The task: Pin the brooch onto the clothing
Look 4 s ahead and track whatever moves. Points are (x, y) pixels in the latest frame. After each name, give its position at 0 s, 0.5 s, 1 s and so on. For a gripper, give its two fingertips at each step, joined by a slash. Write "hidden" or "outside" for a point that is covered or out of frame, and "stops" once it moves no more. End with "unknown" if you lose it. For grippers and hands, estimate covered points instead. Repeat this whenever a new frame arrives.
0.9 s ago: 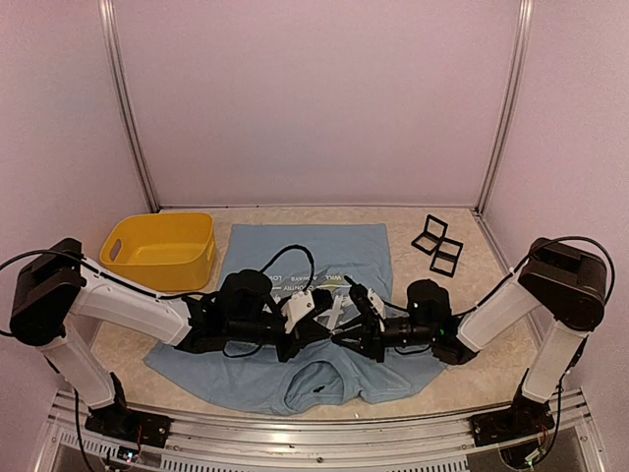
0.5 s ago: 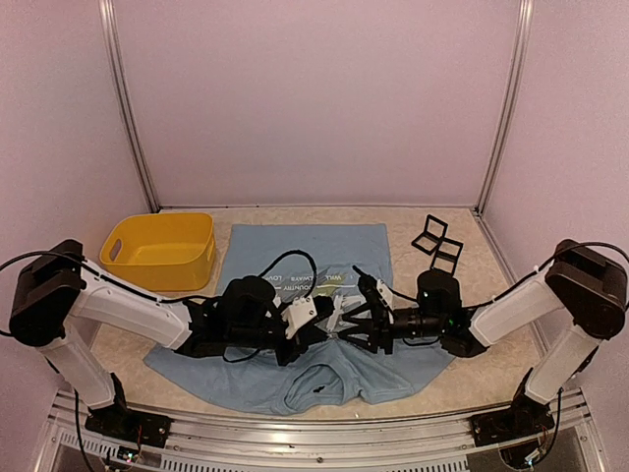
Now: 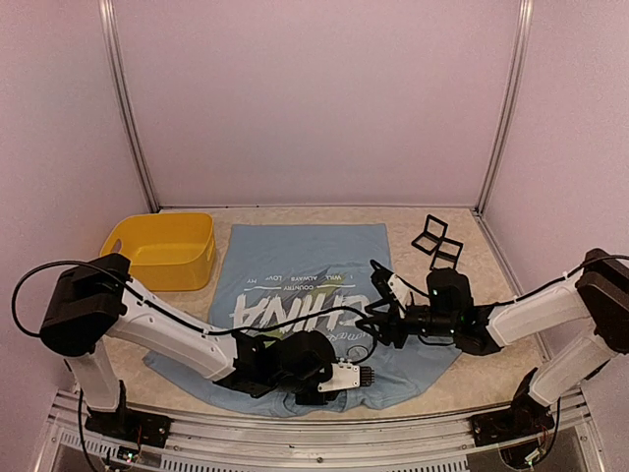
light blue printed T-shirt: (305, 324) (305, 324) (305, 320) (305, 309) stops
green round brooch: (339, 364) (337, 365) (334, 360) (325, 347) stops
robot's left gripper: (339, 369)/(340, 387) (314, 299)/(325, 318) (278, 266)/(290, 268) (268, 249)/(285, 250) (240, 272)/(261, 273) (218, 321)/(239, 322) (222, 322)/(244, 323) (134, 215)/(168, 200) (131, 267)/(165, 253)
robot's right gripper: (357, 323)/(366, 310) (402, 313)/(402, 313) (421, 340)/(421, 340) (428, 336)/(428, 336) (388, 249)/(388, 249) (399, 239)/(399, 239) (392, 234)/(393, 234) (438, 152)/(467, 152) (470, 255)/(501, 257)

